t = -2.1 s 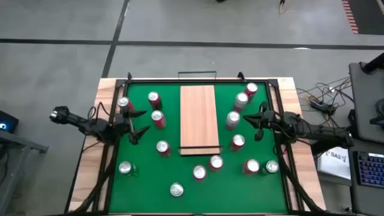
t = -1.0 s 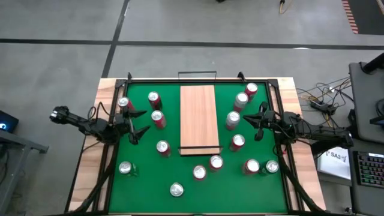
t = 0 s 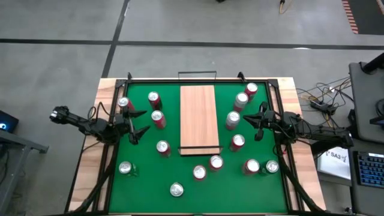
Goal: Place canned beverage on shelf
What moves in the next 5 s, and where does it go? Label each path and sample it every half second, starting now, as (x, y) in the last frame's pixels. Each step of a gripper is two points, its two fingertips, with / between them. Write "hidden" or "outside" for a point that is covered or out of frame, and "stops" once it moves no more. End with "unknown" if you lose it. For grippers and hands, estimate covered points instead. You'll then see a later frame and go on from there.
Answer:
robot's left gripper: (147, 112)/(150, 126) (147, 112)/(150, 126) (146, 111)/(148, 124) (142, 111)/(139, 127) (150, 111)/(149, 129) (150, 103)/(154, 121) (156, 104)/(161, 121) (157, 99)/(166, 114) (154, 96)/(165, 110) (148, 94)/(158, 109) (145, 94)/(154, 111)
robot's right gripper: (240, 119)/(240, 119) (240, 119)/(240, 119) (242, 113)/(242, 113) (244, 101)/(244, 101) (236, 86)/(236, 86) (232, 89)/(232, 89) (232, 94)/(232, 94) (222, 97)/(222, 97) (215, 104)/(215, 104) (213, 117)/(213, 117) (220, 120)/(220, 120)

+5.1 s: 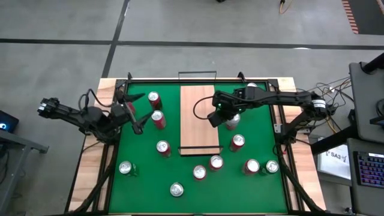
silver and red beverage can: (232, 121) (232, 121) (232, 121) (232, 121) (232, 121) (232, 121) (232, 121) (232, 121) (233, 121) (233, 121) (220, 108)
robot's left gripper: (145, 94)/(154, 111) (147, 96)/(155, 113) (150, 101)/(157, 117) stops
robot's right gripper: (218, 119)/(218, 119) (210, 115)/(210, 115) (215, 116)/(216, 115) (225, 115)/(235, 113) (228, 115)/(238, 112) (227, 112)/(236, 108) (225, 113)/(238, 109) (227, 117)/(240, 113) (228, 120)/(240, 115) (229, 119)/(239, 115) (218, 105)/(228, 101)

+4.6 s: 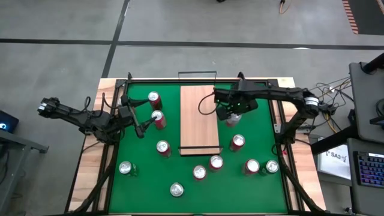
silver and red beverage can: (233, 118) (216, 106) (208, 107) (204, 114) (202, 116) (201, 116) stops
robot's right gripper: (229, 117)/(239, 113) (214, 104)/(224, 100) (205, 108)/(213, 102) (203, 121)/(205, 111) (202, 120)/(205, 110) (200, 121)/(203, 111) (197, 121)/(201, 110) (197, 119)/(201, 108) stops

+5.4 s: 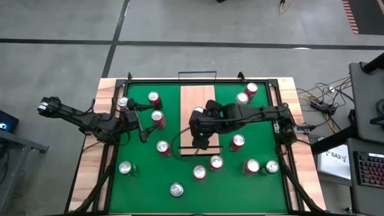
robot's right gripper: (196, 128)/(199, 120) (198, 128)/(198, 128) (197, 126)/(197, 126) (192, 110)/(192, 110) (194, 111)/(194, 111) (197, 115)/(197, 115) (198, 112)/(198, 112) (195, 111)/(195, 111) (195, 117)/(195, 117) (193, 116)/(193, 116) (199, 128)/(199, 128)

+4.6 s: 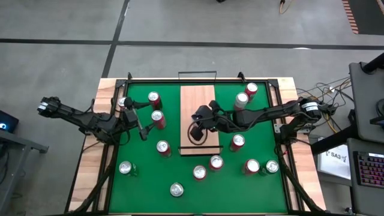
silver and red beverage can: (199, 119) (199, 120) (198, 119) (198, 118) (198, 118) (198, 117) (196, 115) (195, 113) stops
robot's right gripper: (191, 117)/(191, 117) (202, 127)/(202, 127) (203, 121)/(203, 121) (204, 116)/(204, 116) (203, 122)/(203, 122) (204, 112)/(204, 112) (201, 120)/(201, 120) (195, 115)/(195, 115) (217, 116)/(217, 116) (210, 116)/(210, 116) (200, 114)/(200, 114)

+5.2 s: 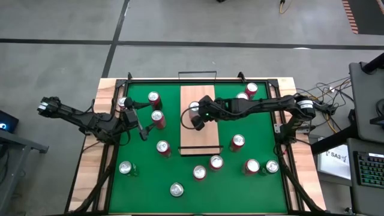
silver and red beverage can: (194, 111) (194, 109) (193, 108) (191, 107) (188, 106) (187, 105) (187, 103) (187, 101) stops
robot's left gripper: (153, 104)/(160, 120) (153, 104)/(160, 120) (153, 104)/(160, 120) (153, 104)/(160, 120) (153, 104)/(160, 120) (153, 104)/(160, 120) (153, 104)/(160, 120) (153, 104)/(160, 120) (163, 113)/(168, 129) (177, 109)/(182, 125) (184, 107)/(184, 113)
robot's right gripper: (199, 113)/(199, 113) (197, 115)/(197, 115) (198, 111)/(198, 111) (198, 110)/(198, 110) (193, 109)/(193, 109) (188, 107)/(188, 107) (188, 106)/(188, 106) (190, 106)/(190, 106) (198, 118)/(198, 117) (208, 118)/(208, 118) (211, 110)/(211, 110)

